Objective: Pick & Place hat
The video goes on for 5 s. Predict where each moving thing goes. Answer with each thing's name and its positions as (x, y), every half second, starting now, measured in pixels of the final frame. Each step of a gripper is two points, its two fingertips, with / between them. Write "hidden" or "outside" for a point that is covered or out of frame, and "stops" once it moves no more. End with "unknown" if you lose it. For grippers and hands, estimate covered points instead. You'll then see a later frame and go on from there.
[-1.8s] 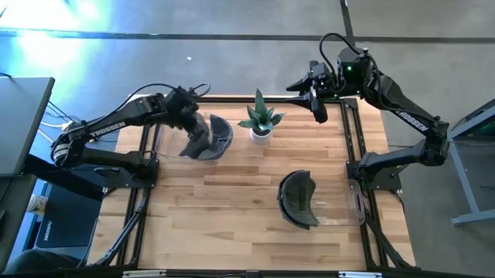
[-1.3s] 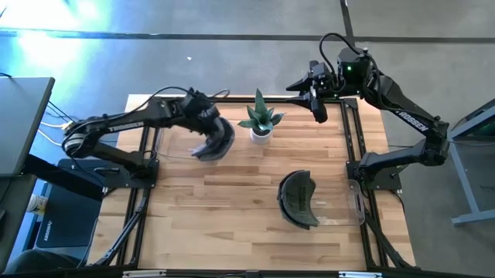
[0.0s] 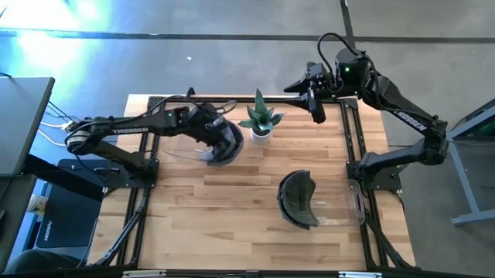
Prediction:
robot's left gripper: (232, 146)/(232, 146) (228, 144)/(228, 144) (233, 137)/(233, 137) (229, 137)/(229, 137) (238, 149)/(238, 149) (233, 145)/(233, 145) (236, 159)/(236, 159) (224, 152)/(224, 152) (191, 141)/(194, 142) (173, 128)/(183, 131) (178, 130)/(179, 131)

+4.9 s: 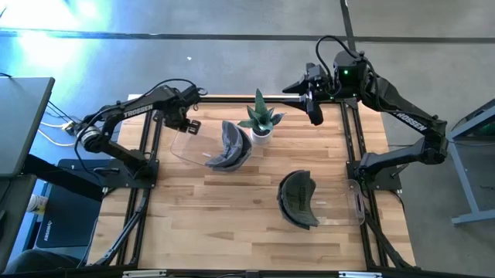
gray folded cap: (227, 145) (217, 143) (208, 141) (209, 141) (210, 141) (211, 140) (213, 138) (205, 132) (209, 137) (207, 135) (205, 135)
blue-gray folded cap: (234, 149) (224, 144) (215, 143) (217, 144) (218, 144) (218, 143) (219, 141) (212, 133) stops
clear plastic bin: (209, 146) (196, 144) (189, 144) (190, 144) (191, 144) (191, 143) (191, 141) stops
robot's left gripper: (178, 129)/(182, 131) (164, 135)/(164, 135) (151, 131)/(155, 132) (165, 139)/(171, 140) (175, 155)/(177, 161) (178, 155)/(179, 165) (184, 158)/(185, 161) (184, 159)/(184, 160) (180, 162)/(181, 163) stops

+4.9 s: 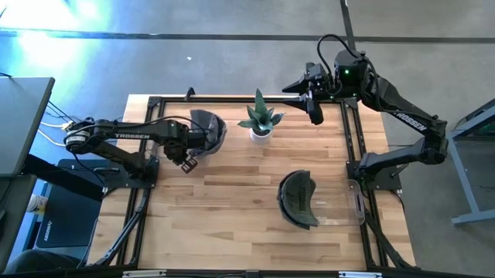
gray folded cap: (205, 134) (206, 139) (207, 141) stops
blue-gray folded cap: (211, 134) (213, 140) (213, 141) (214, 140) (215, 140) (216, 141) (215, 143) stops
robot's left gripper: (176, 159)/(178, 161) (172, 159)/(179, 165) (174, 150)/(183, 159) (175, 141)/(182, 152) (172, 143)/(178, 153) (174, 147)/(179, 158) (175, 151)/(177, 161) (171, 156)/(171, 157) (201, 148)/(201, 148) (207, 151)/(207, 151) (192, 129)/(192, 129)

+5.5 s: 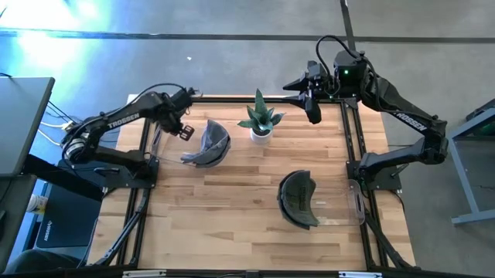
gray folded cap: (209, 144) (209, 144) (204, 134) stops
blue-gray folded cap: (214, 145) (214, 145) (210, 135) stops
robot's left gripper: (176, 131)/(177, 132) (164, 128)/(164, 128) (155, 129)/(156, 130) (156, 125)/(157, 125) (180, 93)/(181, 93) (196, 80)/(197, 80) (197, 81)/(197, 82) (196, 82)/(197, 82) (196, 82)/(197, 83) (197, 92)/(197, 92) (191, 111)/(191, 111)
robot's right gripper: (281, 100)/(282, 90) (281, 99)/(282, 89) (281, 99)/(282, 89) (281, 99)/(282, 89) (303, 94)/(303, 93) (308, 125)/(308, 125) (321, 140)/(321, 140) (314, 152)/(314, 152) (312, 162)/(312, 162) (311, 169)/(311, 169) (311, 169)/(311, 169)

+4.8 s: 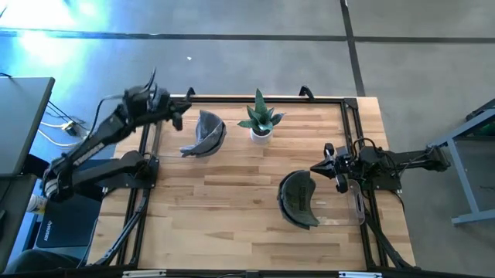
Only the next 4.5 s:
robot's left gripper: (192, 104)/(192, 104) (188, 119)/(188, 119) (195, 140)/(195, 140) (194, 149)/(194, 149) (196, 157)/(196, 157) stops

